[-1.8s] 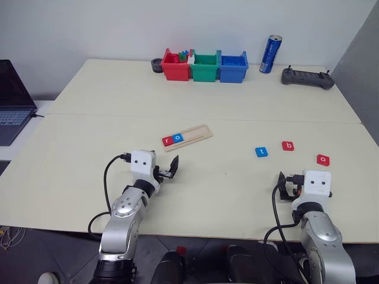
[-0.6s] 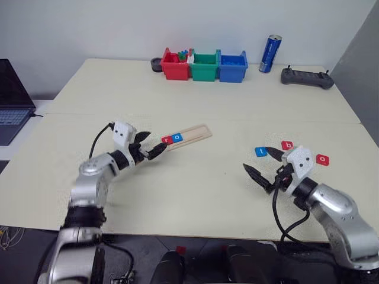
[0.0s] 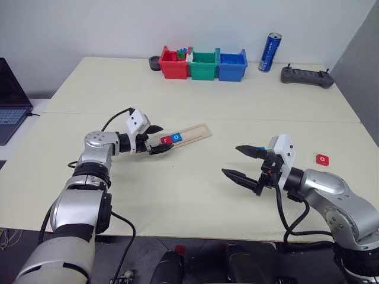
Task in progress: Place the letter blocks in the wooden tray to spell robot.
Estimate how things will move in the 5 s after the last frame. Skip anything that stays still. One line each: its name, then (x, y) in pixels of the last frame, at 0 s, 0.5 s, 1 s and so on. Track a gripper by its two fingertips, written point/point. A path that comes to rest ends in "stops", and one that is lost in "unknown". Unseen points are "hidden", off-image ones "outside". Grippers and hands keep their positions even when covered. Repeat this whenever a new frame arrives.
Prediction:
wooden tray: (186, 137) (186, 137) (186, 137) (186, 137) (185, 137) (193, 148) (206, 160) (218, 170) (219, 173) stops
red letter r block: (166, 141) (166, 141) (166, 141) (166, 141) (165, 141) (172, 151) (184, 160) (195, 167) stops
blue letter o block: (176, 138) (176, 138) (176, 138) (176, 138) (175, 138) (183, 148) (195, 159) (207, 167) (208, 169) stops
left gripper: (164, 129)/(174, 146) (166, 132)/(176, 149) (165, 133)/(176, 149) (163, 134)/(175, 149) (164, 136)/(175, 150) (173, 144)/(179, 161) (186, 153)/(188, 172) (198, 160)/(198, 180) (199, 161)/(199, 181) (200, 162)/(198, 185) (200, 162)/(198, 182)
right gripper: (221, 169)/(235, 148) (221, 171)/(235, 149) (221, 168)/(237, 146) (222, 166)/(238, 145) (223, 163)/(239, 143) (232, 170)/(247, 147) (239, 181)/(252, 155) (241, 190)/(251, 161) (240, 189)/(250, 161) stops

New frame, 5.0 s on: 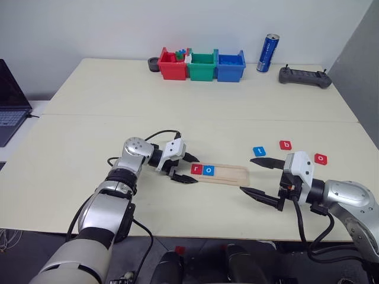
wooden tray: (219, 174) (226, 175) (232, 176) (237, 175) stops
red letter r block: (197, 169) (203, 170) (209, 171) (214, 171) stops
blue letter o block: (208, 170) (215, 171) (220, 172) (226, 172) stops
red letter b block: (286, 146) (286, 146) (286, 146) (286, 146) (286, 146) (286, 146) (286, 146) (286, 146) (285, 146) (287, 149) (291, 166)
left gripper: (200, 162)/(198, 182) (206, 162)/(205, 182) (212, 163)/(210, 183) (217, 163)/(216, 183) (221, 160)/(221, 181) (224, 153)/(226, 176) (227, 146)/(232, 171) (232, 144)/(239, 170) (232, 143)/(239, 169) (231, 144)/(238, 170) (230, 149)/(235, 176)
right gripper: (239, 187)/(249, 160) (250, 187)/(261, 161) (258, 189)/(269, 164) (260, 189)/(271, 164) (264, 182)/(278, 161) (273, 165)/(295, 154) (283, 148)/(312, 147) (277, 144)/(303, 144) (275, 146)/(295, 146) (279, 150)/(294, 150) (284, 167)/(297, 166)

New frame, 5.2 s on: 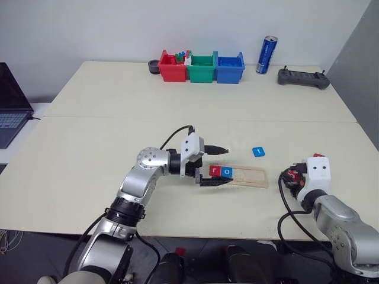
red letter b block: (292, 176) (291, 181) (290, 183) (291, 183) (291, 183) (288, 178) (268, 172) (249, 171) (245, 172) (243, 173) (242, 173)
left gripper: (229, 151)/(234, 179) (226, 155)/(229, 184) (225, 156)/(227, 184) (229, 158)/(230, 186) (230, 160)/(230, 189) (230, 159)/(230, 189) (226, 160)/(227, 189) (216, 161)/(217, 189) (214, 160)/(216, 188) (216, 159)/(217, 187) (218, 159)/(219, 187)
right gripper: (285, 176)/(298, 176) (277, 177)/(303, 178) (281, 164)/(310, 161) (282, 186)/(290, 163) (285, 197)/(288, 173) (283, 186)/(286, 171) (266, 179)/(267, 166) (246, 177)/(247, 165) (242, 177)/(243, 165) (241, 177)/(242, 158) (248, 137)/(264, 121)

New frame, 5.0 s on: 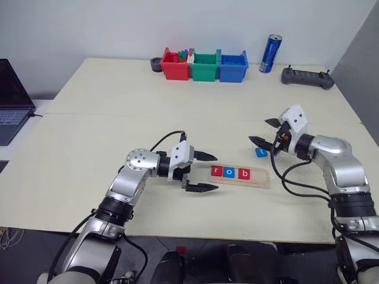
red letter o block: hidden (322, 159) (324, 160) (322, 158) (323, 162) (282, 183) (282, 184) (281, 184) (281, 185) (282, 184) (278, 180)
left gripper: (218, 159)/(219, 187) (221, 160)/(222, 189) (224, 160)/(224, 188) (223, 160)/(223, 188) (223, 159)/(224, 187) stops
right gripper: (248, 137)/(264, 121) (308, 157)/(336, 156) (314, 157)/(339, 164) (312, 156)/(333, 162) (316, 162)/(329, 165) (276, 183)/(290, 184) (276, 186)/(290, 181) (277, 191)/(289, 175) (283, 196)/(289, 173) (279, 196)/(282, 176) (274, 186)/(276, 172)

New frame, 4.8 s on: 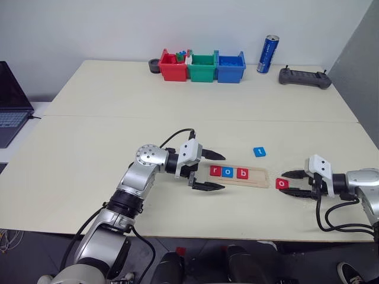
red letter o block: (282, 184) (271, 173) (259, 175) (256, 173) (257, 172) (257, 173) stops
right gripper: (278, 190)/(281, 175) (268, 179)/(270, 166) (256, 181)/(258, 168) (254, 179)/(255, 166) (255, 179)/(256, 166) (255, 181)/(255, 164) (254, 184)/(253, 161) (253, 173)/(254, 156) (254, 163)/(254, 160) (254, 169)/(254, 166) (254, 157)/(255, 153)

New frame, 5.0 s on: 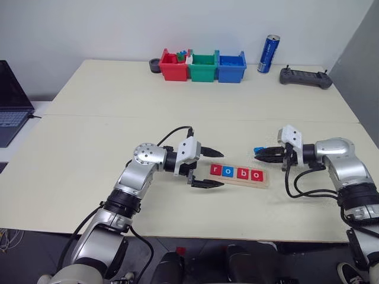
red letter o block: (256, 175) (256, 175) (256, 175) (256, 175) (249, 174) stops
blue letter t block: (259, 151) (259, 151) (259, 151) (259, 151) (259, 151) (259, 151) (259, 151) (259, 151) (260, 151) (263, 150) (299, 168)
right gripper: (254, 157)/(255, 153) (267, 174)/(271, 153) (264, 176)/(266, 164) (262, 177)/(262, 175) (255, 177)/(255, 175) (255, 166)/(259, 155) (251, 151)/(266, 140) (250, 148)/(272, 142) (254, 150)/(271, 148) (257, 150)/(269, 149) (292, 168)/(306, 168)

